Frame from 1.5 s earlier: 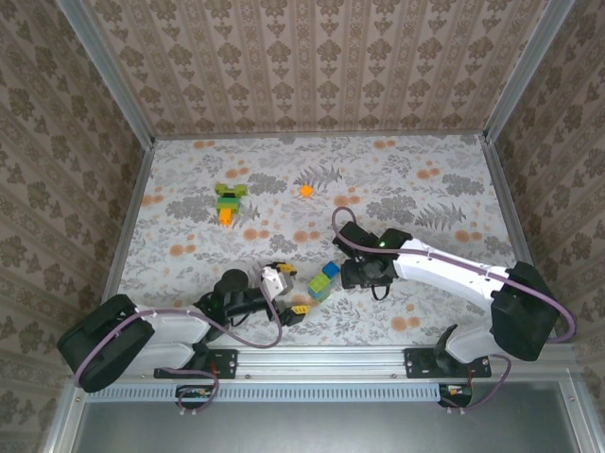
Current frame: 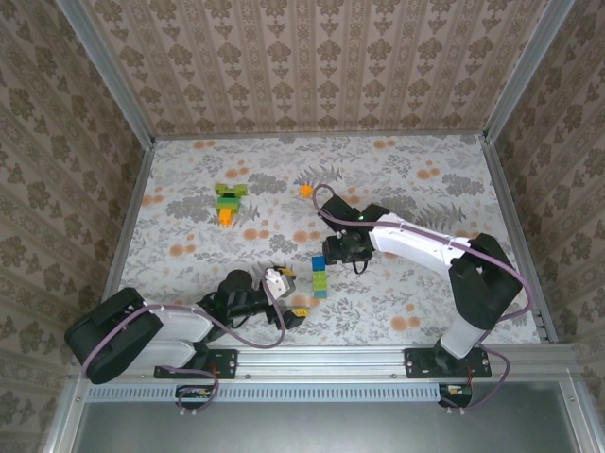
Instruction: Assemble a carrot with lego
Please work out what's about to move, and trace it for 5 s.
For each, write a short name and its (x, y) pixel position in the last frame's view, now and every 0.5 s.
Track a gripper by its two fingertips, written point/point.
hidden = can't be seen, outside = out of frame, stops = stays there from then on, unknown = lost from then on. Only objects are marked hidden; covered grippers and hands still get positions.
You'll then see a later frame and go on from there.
small orange lego brick: (305, 191) (305, 191) (305, 191) (305, 191) hidden hidden (308, 192) (307, 192) hidden hidden (334, 210)
robot's left gripper: (295, 278)/(307, 309) (294, 278)/(307, 309) (294, 277)/(307, 308) (295, 277)/(308, 307) (294, 271)/(308, 301) (292, 268)/(307, 296) (291, 267)/(307, 294) (291, 267)/(307, 294) (291, 266)/(306, 294) (293, 266)/(308, 294) (302, 261)/(314, 292)
robot's right gripper: (332, 258)/(352, 256) (322, 258)/(342, 255) (310, 253)/(329, 248) (303, 254)/(321, 246) (296, 225)/(317, 216) (307, 199)/(327, 191) (299, 195)/(319, 187) (296, 195)/(313, 188) (300, 194)/(309, 190) (315, 203)/(323, 200) (337, 217)/(346, 215)

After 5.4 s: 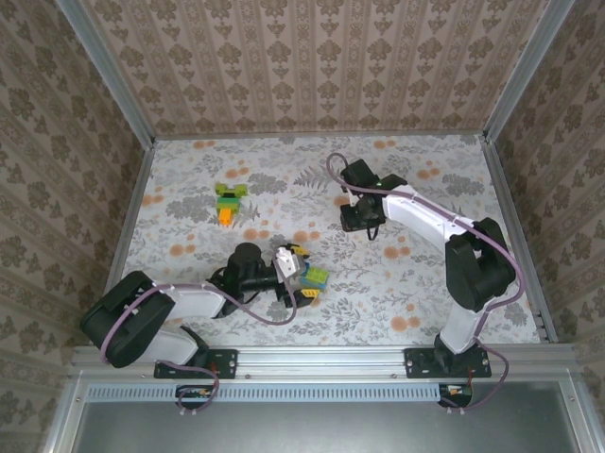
robot's left gripper: (308, 258)/(318, 290) (313, 269)/(318, 292) (313, 269)/(317, 292) (317, 271)/(320, 286) stops
robot's right gripper: (349, 225)/(358, 224) (354, 235)/(363, 233) (353, 237)/(362, 235) (353, 252)/(362, 250) (349, 262)/(359, 259) (338, 265)/(348, 263) (325, 269)/(334, 268) (325, 270)/(335, 269) (326, 272)/(336, 271) stops

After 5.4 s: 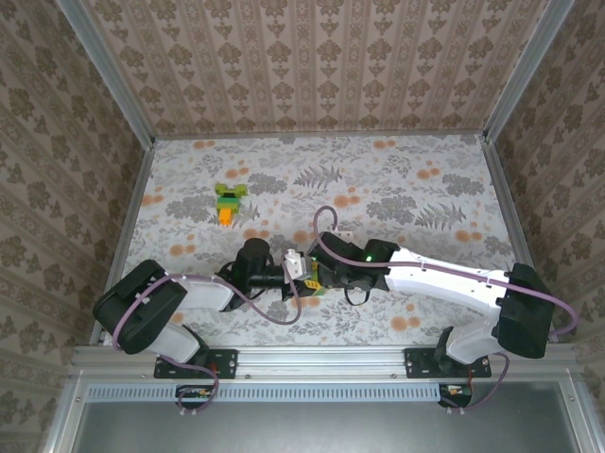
green and blue lego stack: (316, 279) (316, 279) (316, 279) (316, 277) (316, 276) (303, 258) (290, 241) (279, 223) (275, 209) stops
small orange lego brick: hidden hidden hidden hidden (327, 270) (315, 245) (303, 221) (292, 199) (287, 190) (285, 190) (285, 197)
robot's left gripper: (320, 272)/(321, 283) (320, 272)/(322, 283) (320, 272)/(322, 283) (320, 271)/(322, 282) (320, 270)/(321, 280) (311, 258)/(315, 267) (290, 224)/(297, 229) (283, 208)/(291, 211) (275, 202)/(284, 202) (271, 197)/(279, 197) (270, 197)/(280, 197)
robot's right gripper: (325, 275)/(336, 274) (325, 275)/(335, 274) (322, 277)/(338, 275) (321, 280)/(344, 276) (334, 271)/(359, 267) (361, 248)/(387, 245) (360, 253)/(384, 249) (360, 257)/(382, 251) (360, 262)/(381, 257) stops

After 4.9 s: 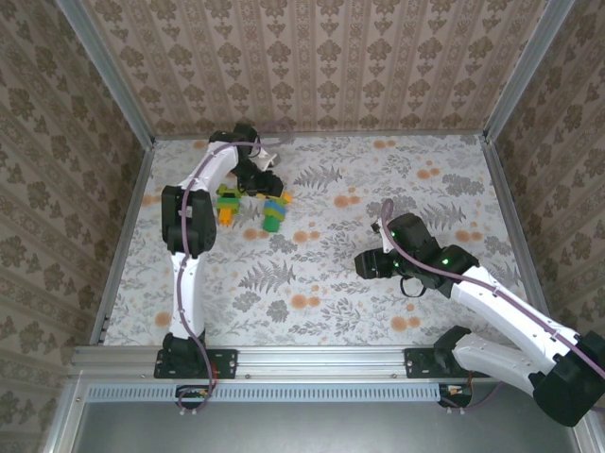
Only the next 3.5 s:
robot's left gripper: (270, 198)/(279, 198) (266, 195)/(278, 195) (257, 193)/(270, 193) (240, 189)/(258, 190) (181, 218)/(214, 218) (184, 219)/(216, 218) (178, 215)/(211, 213) (180, 214)/(212, 213)
robot's right gripper: (358, 263)/(378, 258) (358, 263)/(379, 258) (358, 263)/(378, 258) (359, 262)/(382, 257) (373, 246)/(405, 241) (387, 252)/(423, 244) (404, 227)/(438, 226) (406, 209)/(439, 209)

